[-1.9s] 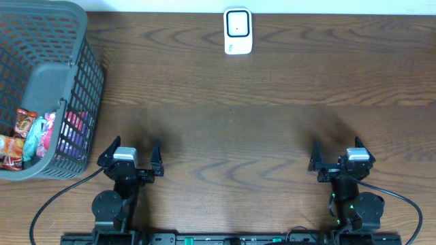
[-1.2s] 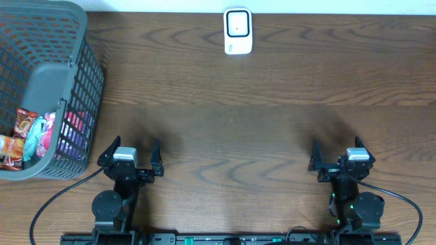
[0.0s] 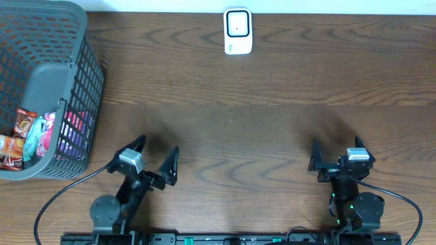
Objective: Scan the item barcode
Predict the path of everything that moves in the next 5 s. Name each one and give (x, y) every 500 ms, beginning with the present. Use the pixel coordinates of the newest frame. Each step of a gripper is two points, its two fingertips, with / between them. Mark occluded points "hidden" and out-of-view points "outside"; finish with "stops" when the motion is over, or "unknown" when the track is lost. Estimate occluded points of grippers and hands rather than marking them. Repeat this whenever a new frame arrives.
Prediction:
robot's left gripper: (145, 138)/(178, 154) (122, 123)/(164, 143) (93, 70)/(141, 75) (17, 33)/(58, 16) outside/(2, 51) (5, 129)/(21, 94) (39, 136)/(53, 109) (50, 146)/(61, 125) (57, 130)/(58, 129) (14, 108)/(24, 78) (48, 130)/(62, 100)

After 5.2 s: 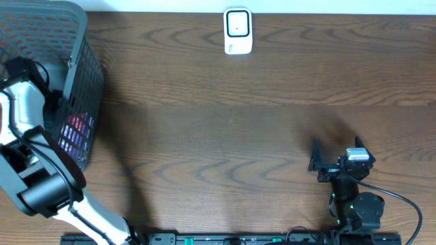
pink and purple pack: (65, 135) (65, 137) (41, 99) (89, 54) (172, 65) (220, 97) (234, 105) stops
robot's left gripper: (54, 137)/(68, 108) (62, 131)/(64, 128) (14, 81)/(16, 76) (49, 35)/(54, 32) (187, 49)/(192, 51) (228, 87)/(232, 87) (229, 87)/(248, 88) (41, 55)/(70, 36) outside/(8, 110) (33, 151)/(50, 125) (39, 150)/(60, 127)

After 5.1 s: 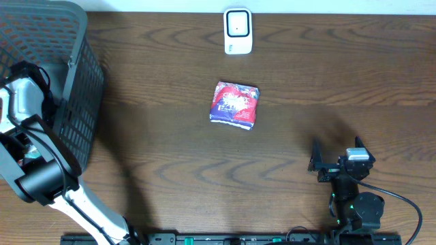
teal packet: (40, 140) hidden hidden hidden (46, 112) (46, 112) (46, 111) (39, 58) (98, 47) (176, 91) (199, 111)
robot's left gripper: (40, 149)/(60, 126) (39, 141)/(63, 118) (47, 128)/(57, 118) (53, 122)/(54, 121) (21, 100)/(48, 78) (29, 115)/(60, 101) (42, 110)/(45, 109) outside (119, 40)/(121, 39) (193, 101)/(195, 100) (199, 115)/(201, 114)

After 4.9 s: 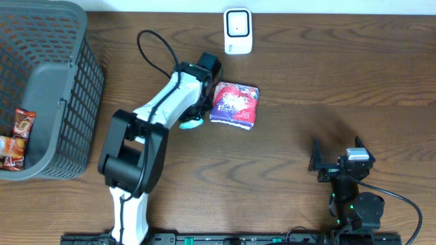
pink and purple pack: (234, 105) (248, 102) (250, 102) stops
teal packet: (193, 111) (218, 113) stops
small orange pack: (10, 146) (10, 146) hidden hidden hidden hidden hidden hidden hidden hidden (102, 44)
robot's left gripper: (193, 115)/(195, 114) (221, 115)/(225, 113) (193, 91)/(222, 80) (11, 67)/(45, 34) outside/(5, 110) (8, 155)/(19, 127) (6, 156)/(15, 127) (3, 154)/(7, 138) (13, 148)/(14, 147) outside (120, 42)/(121, 41)

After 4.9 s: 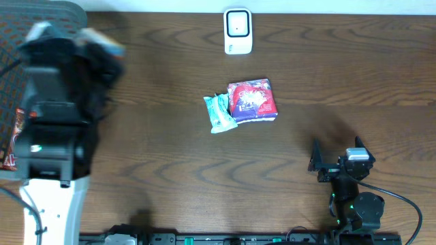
pink and purple pack: (252, 101) (252, 101) (257, 100) (265, 99) stops
teal packet: (219, 113) (219, 113) (225, 112) (234, 110) stops
small orange pack: (102, 44) hidden hidden (212, 101) stops
red candy bar: (20, 139) (20, 139) (20, 139) (20, 139) (20, 139) (20, 139) (20, 139) hidden hidden hidden (32, 95)
robot's left gripper: (97, 42)/(98, 41) (205, 71)/(206, 71) (207, 103)/(209, 103) (215, 98)/(231, 99) (130, 23)/(166, 15) outside/(7, 65) outside/(17, 107) (7, 131)/(41, 119) (6, 132)/(37, 121) (31, 131)/(41, 127) (34, 105)/(36, 104)

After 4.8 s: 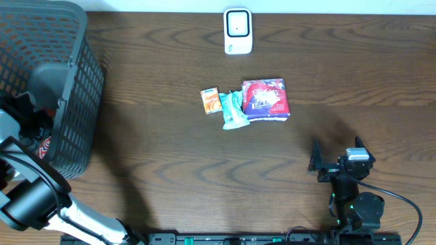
red candy bar: (45, 134) (12, 37) (150, 37) (198, 90) (181, 93) (178, 96) hidden hidden hidden hidden hidden
robot's left gripper: (43, 127)/(45, 127) outside (154, 25)/(155, 25) (201, 77)/(204, 76) (189, 86)/(209, 81) (155, 94)/(192, 89) (149, 116)/(186, 113) stops
robot's right gripper: (316, 139)/(354, 137) (316, 139)/(354, 137) (316, 139)/(354, 137) (316, 139)/(354, 137) (316, 139)/(354, 137) (316, 139)/(354, 137) (316, 138)/(355, 135) (289, 159)/(314, 136) (295, 144)/(320, 124) (282, 74)/(305, 75) (272, 83)/(296, 91)

